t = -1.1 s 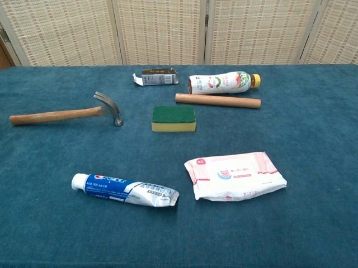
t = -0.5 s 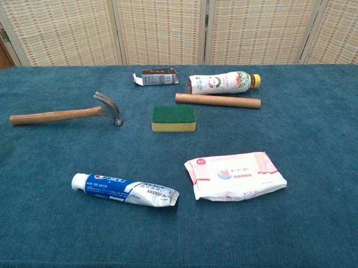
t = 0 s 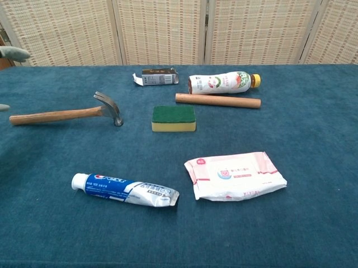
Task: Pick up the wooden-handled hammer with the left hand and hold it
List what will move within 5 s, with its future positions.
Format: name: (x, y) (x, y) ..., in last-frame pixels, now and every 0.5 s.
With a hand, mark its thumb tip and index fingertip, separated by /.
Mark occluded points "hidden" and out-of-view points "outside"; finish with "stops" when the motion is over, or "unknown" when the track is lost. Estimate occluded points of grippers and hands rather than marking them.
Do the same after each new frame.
wooden-handled claw hammer: (71, 113) (71, 113) (71, 113) (71, 113) (71, 113) (76, 108) (85, 98) (101, 80) (125, 87) (125, 90) (122, 99)
left robot hand: (9, 107)/(30, 56) (54, 116)/(74, 80) (68, 129)/(82, 106) (76, 122)/(84, 108) (78, 120)/(86, 108) (85, 113)/(90, 102) (95, 102)/(99, 92) (114, 85)/(118, 75) (136, 92)/(141, 81) (137, 97)/(143, 85) (135, 106)/(139, 94)

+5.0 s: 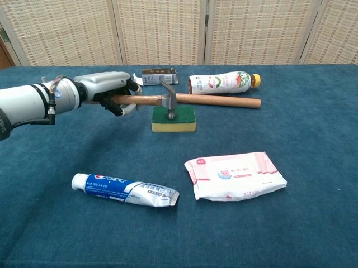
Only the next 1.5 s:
wooden-handled claw hammer: (122, 99) (104, 85) (83, 97) (93, 117)
left robot hand: (135, 106)/(139, 94) (118, 90)/(123, 80) (95, 101)/(101, 84) (97, 117)/(112, 75)

